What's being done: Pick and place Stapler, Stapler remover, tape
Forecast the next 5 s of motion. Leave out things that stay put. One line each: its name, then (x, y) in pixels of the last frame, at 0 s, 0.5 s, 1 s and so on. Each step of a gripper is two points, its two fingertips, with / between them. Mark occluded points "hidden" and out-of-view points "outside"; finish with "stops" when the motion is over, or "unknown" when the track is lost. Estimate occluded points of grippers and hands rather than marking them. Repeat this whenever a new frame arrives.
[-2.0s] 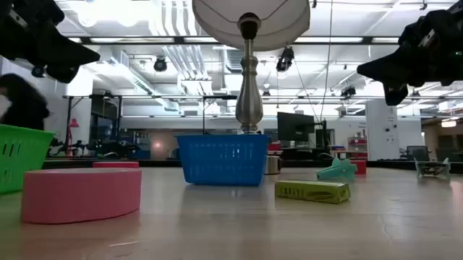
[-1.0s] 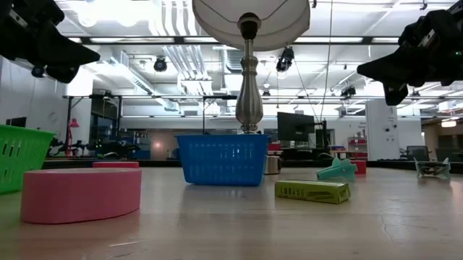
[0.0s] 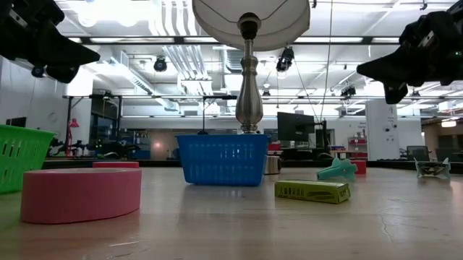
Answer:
pale blue staple remover: (433, 169) (433, 169) (433, 169) (433, 169) (433, 169) (433, 169) (432, 169) (432, 169) (375, 152) (305, 130) (234, 122)
robot's right gripper: (357, 70)/(357, 70) (356, 46)/(356, 46) (357, 85)/(359, 94) (405, 109)/(425, 119) (423, 126)/(444, 130) (433, 151)/(449, 150) (444, 162)/(454, 161) (444, 166)/(445, 165) (398, 143)/(398, 143) (319, 119)/(319, 119) (246, 118)/(246, 118)

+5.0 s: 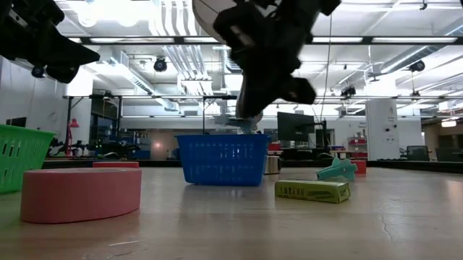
pale blue staple remover: (234, 122) (233, 141) (232, 159) (230, 171) stops
teal staple remover: (338, 170) (338, 170) (338, 170) (338, 170) (338, 170) (338, 170) (338, 170) (338, 170) (337, 170) (335, 170) (303, 148)
robot's right gripper: (246, 118)/(246, 118) (234, 148)/(234, 148) (239, 151)/(240, 151) (251, 119)/(260, 124) (331, 129)/(333, 132) (346, 151)/(343, 151) (331, 147)/(331, 148) (335, 152)/(331, 152) (335, 156)/(330, 156) (341, 166)/(338, 166) (320, 151)/(320, 151)

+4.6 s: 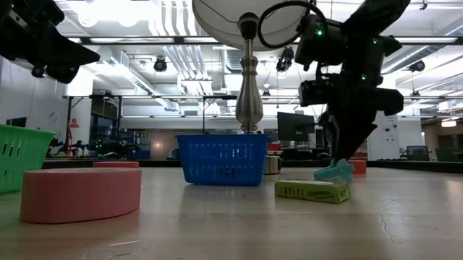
teal staple remover: (335, 170) (295, 142) (256, 114) (237, 118) (232, 141) hidden hidden hidden hidden hidden hidden
robot's right gripper: (339, 168)/(337, 168) (318, 142)/(318, 142) (267, 76)/(267, 76) (240, 134)/(240, 134) (239, 145)/(239, 145) (244, 133)/(248, 134) (299, 75)/(299, 81) (393, 73)/(394, 81) outside outside outside

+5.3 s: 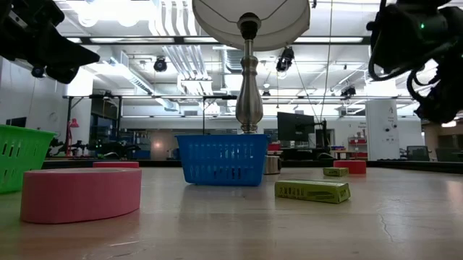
dark gray staple remover: hidden hidden hidden (360, 121) (253, 119) (218, 140) (215, 145) (220, 167) (221, 172) stops
robot's right gripper: outside outside outside (363, 96)/(363, 96) (258, 103)/(258, 103) (227, 135)/(227, 135) (230, 136)/(231, 136) (251, 123)/(257, 129) (310, 91)/(314, 96) (418, 77)/(431, 95) (462, 135)/outside

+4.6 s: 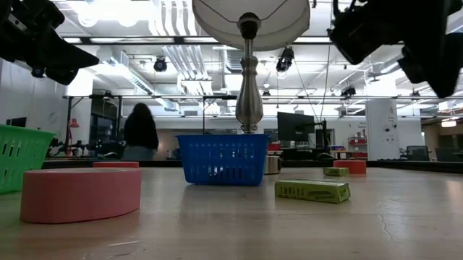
robot's right gripper: (425, 71)/(440, 95) outside outside outside outside outside outside outside outside outside outside

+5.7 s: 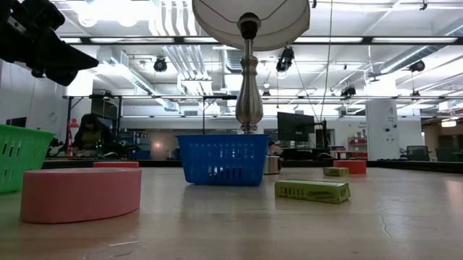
green staple box: (313, 191) (313, 191) (313, 191) (313, 191) (313, 191) (313, 191) (313, 191) (313, 191) (312, 189) (310, 183) (308, 177)
robot's right gripper: outside outside outside outside outside outside outside (447, 53)/outside (341, 70)/(357, 87) (297, 131)/(319, 149) (312, 180)/(329, 187)

